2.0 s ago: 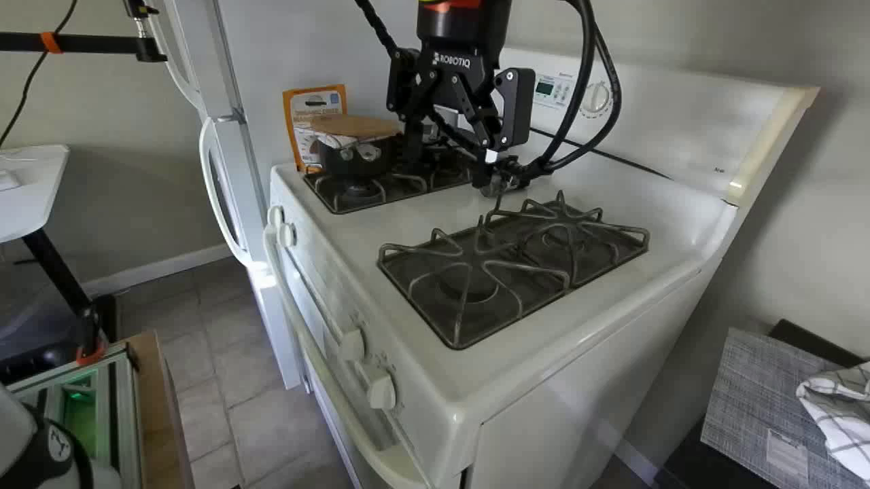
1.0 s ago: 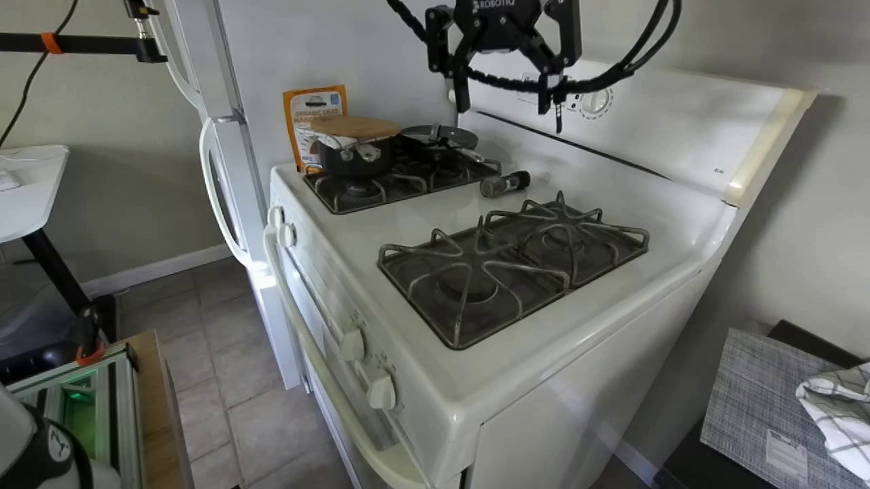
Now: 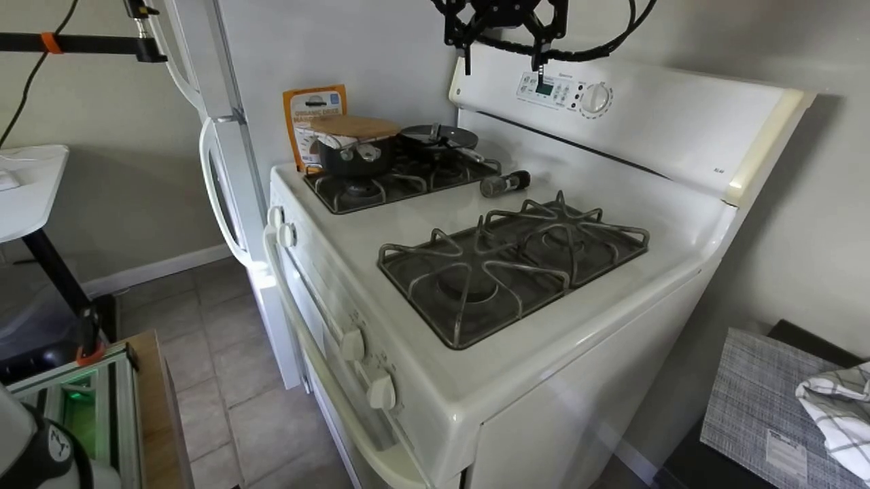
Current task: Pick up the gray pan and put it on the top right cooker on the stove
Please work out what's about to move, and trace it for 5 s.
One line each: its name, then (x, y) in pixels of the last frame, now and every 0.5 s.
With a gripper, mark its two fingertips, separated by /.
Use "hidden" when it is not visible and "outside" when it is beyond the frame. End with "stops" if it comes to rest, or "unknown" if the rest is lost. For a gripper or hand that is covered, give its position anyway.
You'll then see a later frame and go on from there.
gripper: (532, 70)/(471, 74) (517, 87)/(471, 97) (484, 109)/(449, 115) (488, 126)/(451, 127) (489, 141)/(452, 140) (483, 156)/(447, 155) (480, 168)/(445, 166) (478, 168)/(448, 167) (477, 165)/(446, 163) (474, 168)/(445, 165) (462, 170)/(454, 169)

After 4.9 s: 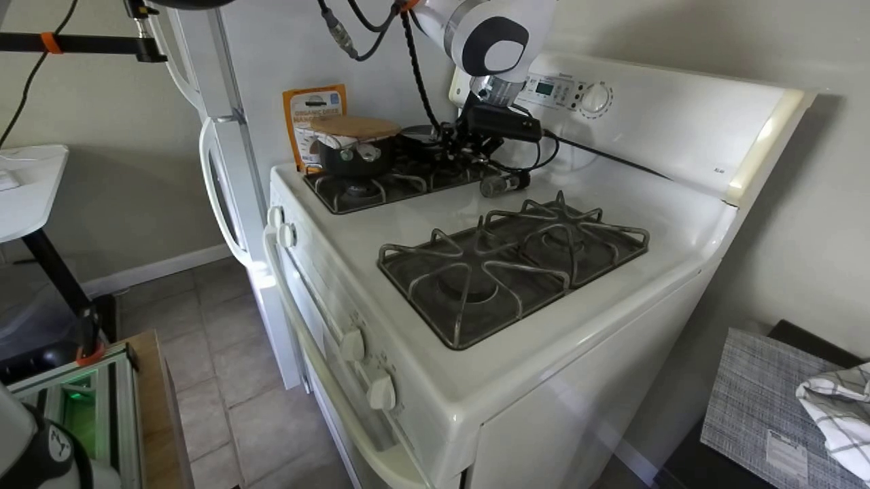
gray pan with lid: (440, 143) (440, 143) (441, 137) (442, 130) (440, 130) (445, 132) (458, 136) (470, 139) (504, 145) (500, 155) (542, 204)
gripper: (463, 170)/(452, 169) (459, 169)/(457, 169) (473, 159)/(471, 159) (467, 154)/(465, 154) (454, 155)/(452, 154) (470, 148)/(468, 148) (471, 152)/(469, 151) (477, 162)/(475, 161) (474, 167)/(472, 165) (467, 174)/(464, 173) (495, 223)/(493, 221)

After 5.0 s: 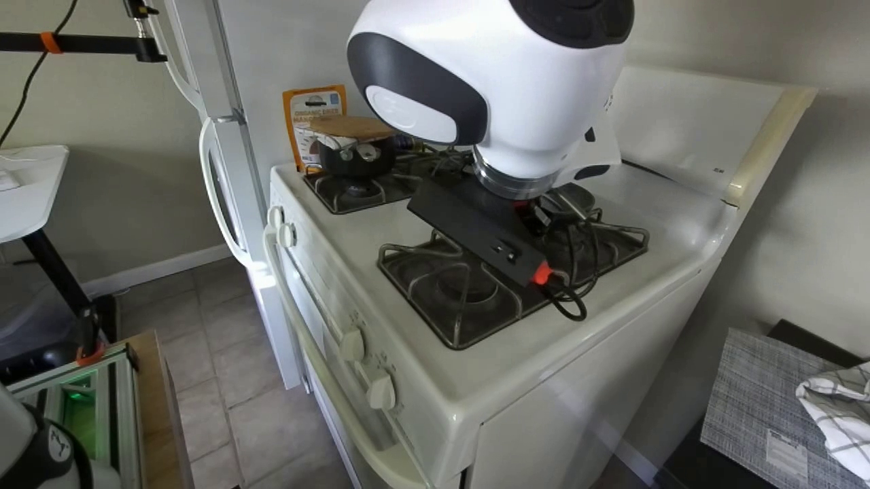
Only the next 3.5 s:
gray pan with lid: (542, 204) (564, 209) (569, 214) (565, 212) stops
gripper: (495, 223)/(493, 221) (512, 220)/(509, 218) (520, 232)/(518, 230) (529, 231)/(526, 230) (521, 242)/(516, 239) (540, 247)/(514, 232) (543, 243)/(489, 210) (598, 197)/(529, 172)

